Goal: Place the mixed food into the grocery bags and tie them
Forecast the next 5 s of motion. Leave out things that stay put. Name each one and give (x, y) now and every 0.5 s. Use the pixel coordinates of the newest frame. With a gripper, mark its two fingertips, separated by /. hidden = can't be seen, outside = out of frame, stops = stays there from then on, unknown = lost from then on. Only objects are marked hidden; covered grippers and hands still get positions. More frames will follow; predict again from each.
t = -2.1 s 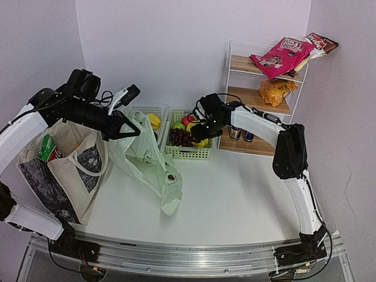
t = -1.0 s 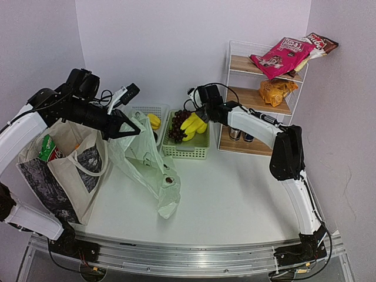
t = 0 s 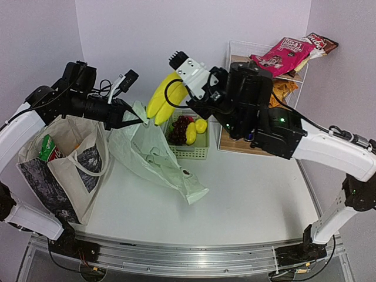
light green plastic bag: (152, 155) (150, 153) (150, 150) (147, 159) (147, 179) (149, 181) (148, 183) (147, 184) (148, 182) (147, 179) (144, 177)
yellow banana bunch: (167, 98) (158, 124) (151, 134) (148, 179) (152, 216) stops
dark red grape bunch: (179, 130) (178, 133) hidden hidden hidden hidden (178, 133) (178, 133) hidden hidden (164, 77)
robot's left gripper: (143, 119)/(143, 119) (146, 117)/(146, 117) (149, 114)/(149, 114) (150, 93)/(150, 93) (130, 125)/(130, 125) (123, 167)/(123, 167) (105, 196)/(105, 196) (107, 197)/(107, 197) (111, 183)/(111, 183) (119, 139)/(119, 139) (116, 107)/(116, 108)
robot's right gripper: (192, 78)/(194, 76) (188, 108)/(190, 107) (178, 115)/(180, 114) (157, 151)/(165, 142) (149, 129)/(170, 116) (174, 90)/(191, 93) (176, 127)/(193, 129) (176, 132)/(188, 132) (179, 132)/(183, 132) (180, 107)/(181, 107) (160, 71)/(160, 71)

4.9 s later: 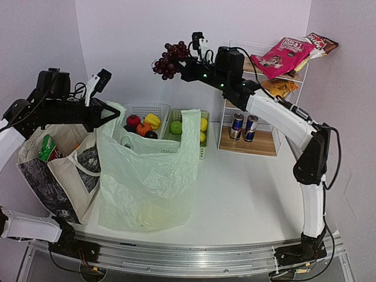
light green plastic bag: (147, 176) (130, 182) (128, 184) (127, 184) (130, 182) (136, 192) stops
dark red grape bunch: (171, 60) (136, 144) hidden hidden hidden (139, 215) stops
robot's left gripper: (119, 113)/(119, 113) (113, 106)/(113, 106) (116, 106)/(116, 106) (129, 114)/(129, 114) (126, 113)/(126, 113) (115, 158)/(115, 158) (114, 161)/(114, 161) (118, 164)/(118, 164) (121, 166)/(121, 166) stops
robot's right gripper: (172, 63)/(173, 63) (137, 157)/(137, 157) (137, 182)/(137, 181) (134, 192)/(134, 192) (135, 198)/(139, 174) (157, 95)/(172, 86) (177, 127)/(189, 119) (183, 137)/(194, 128) (185, 142)/(195, 131) (189, 142)/(197, 129) (191, 139)/(198, 125)

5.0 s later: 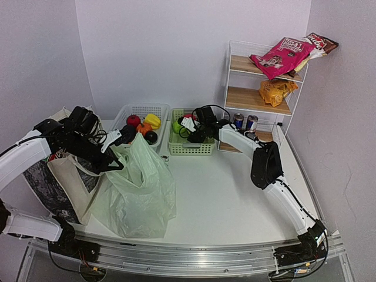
yellow mango: hidden hidden hidden (203, 139) (203, 139) (204, 139) (204, 142) (198, 124) (201, 149) (207, 161) (207, 156)
green apple: (179, 126) (179, 126) (180, 128) (181, 130) (182, 131) (183, 130) stops
red apple: (189, 120) (189, 120) (189, 121) hidden (193, 124) (194, 125) hidden (197, 125) (197, 125) stops
robot's left gripper: (122, 167)/(122, 167) (122, 167)/(122, 167) (124, 167)/(124, 167) (123, 167)/(123, 167) (123, 166)/(123, 166) (123, 166)/(123, 166) (124, 166)/(124, 166) (127, 155)/(127, 155) (125, 148)/(125, 148) stops
robot's right gripper: (191, 139)/(198, 125) (191, 141)/(198, 128) (192, 137)/(197, 130) (188, 151)/(194, 143) (191, 132)/(202, 124) (195, 140)/(207, 130) (196, 142)/(203, 137) (190, 123)/(197, 118) (182, 151)/(187, 144) (199, 165)/(205, 159) (198, 158)/(204, 153)

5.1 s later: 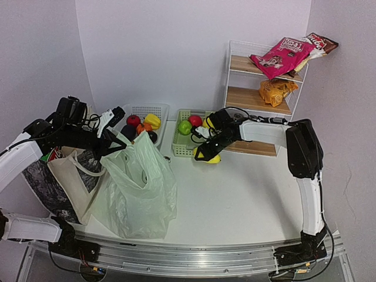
light green plastic bag: (137, 188) (136, 189) (134, 188) (133, 189) (134, 189) (133, 188) (133, 188) (133, 188) (133, 189) (133, 189) (164, 165)
dark red grape bunch: (139, 215) (139, 215) hidden hidden hidden hidden hidden hidden hidden hidden (187, 177)
yellow mango: (207, 156) (188, 121) (116, 160) (129, 172) (135, 179) (136, 192) hidden hidden (132, 195) (132, 195) hidden
robot's left gripper: (125, 146)/(125, 146) (122, 141)/(122, 141) (121, 133)/(121, 133) (121, 133)/(122, 133) (120, 132)/(120, 132) (120, 132)/(120, 132) (120, 131)/(120, 131) (119, 130)/(119, 130) (119, 130)/(119, 130) (119, 130)/(119, 130) (114, 106)/(114, 106)
robot's right gripper: (197, 158)/(204, 153) (169, 119)/(178, 112) (102, 163)/(111, 154) (120, 174)/(131, 164) (122, 183)/(139, 165) (123, 168)/(141, 150) (138, 143)/(159, 128) (132, 162)/(148, 151) (136, 142)/(152, 130) (132, 164)/(144, 154) (194, 115)/(194, 115)

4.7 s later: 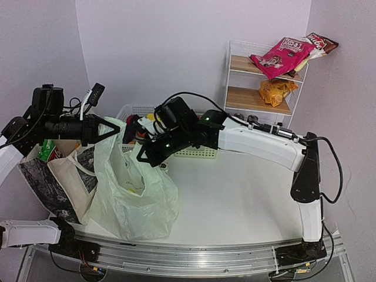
light green plastic bag: (133, 189) (185, 150) (180, 172) (183, 173) (181, 167) (189, 163) (190, 163) (190, 164) (191, 166) (189, 164) (189, 163)
yellow banana bunch: hidden (206, 186) (191, 216) (209, 217) (198, 209) (206, 203) (207, 203) (206, 204) (205, 205) stops
dark red grape bunch: hidden (187, 177) (170, 204) (182, 210) (175, 198) (186, 191) (188, 191) (188, 191) (186, 193) stops
yellow mango: (132, 195) hidden (146, 202) (157, 211) (153, 192) (165, 193) (166, 194) (166, 194) (164, 194) (161, 197) (161, 199)
robot's left gripper: (119, 129)/(119, 129) (113, 109)/(113, 109) (126, 130)/(126, 130) (128, 108)/(128, 108) (127, 112)/(130, 137) (122, 115)/(127, 146) (146, 129)/(140, 155) (158, 132)/(151, 152) (155, 138)/(155, 138) (152, 144)/(152, 144) (153, 139)/(153, 139)
robot's right gripper: (140, 158)/(140, 157) (237, 89)/(237, 89) (242, 115)/(242, 115) (230, 100)/(230, 100) (230, 109)/(230, 109) (229, 104)/(229, 104) (229, 105)/(229, 105) (229, 105)/(229, 105) (232, 105)/(232, 105) (238, 107)/(242, 109) (239, 52)/(255, 59)

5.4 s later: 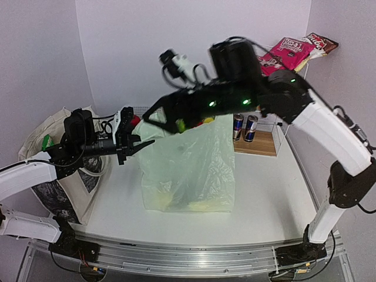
light green plastic bag: (189, 163) (189, 163) (188, 163) (187, 163) (193, 170) (183, 179) (184, 169) (179, 169) (175, 172) stops
yellow banana bunch: (203, 203) (203, 203) (203, 203) (203, 203) (213, 208) (204, 216) (199, 218) (191, 217) stops
dark red grape bunch: (184, 194) (184, 194) (184, 194) (184, 194) (191, 205) (185, 214) (182, 210) (177, 207) (175, 204) stops
yellow mango: (161, 199) (161, 199) (161, 199) (161, 199) (166, 213) (164, 226) (158, 216) (154, 212) stops
robot's left gripper: (153, 139)/(153, 139) (154, 139)/(154, 139) (154, 141)/(154, 141) (153, 138)/(156, 156) (157, 124)/(153, 157) (167, 136)/(153, 167) (168, 146)/(164, 157) (170, 146)/(170, 146) (169, 152)/(169, 152) stops
robot's right gripper: (145, 115)/(168, 103) (141, 132)/(169, 115) (143, 130)/(166, 119) (154, 125)/(154, 125) (156, 116)/(156, 116) (155, 117)/(155, 117) (157, 104)/(157, 104) (162, 103)/(165, 99) (206, 111)/(222, 100) (188, 126)/(205, 117) (193, 130)/(210, 123)

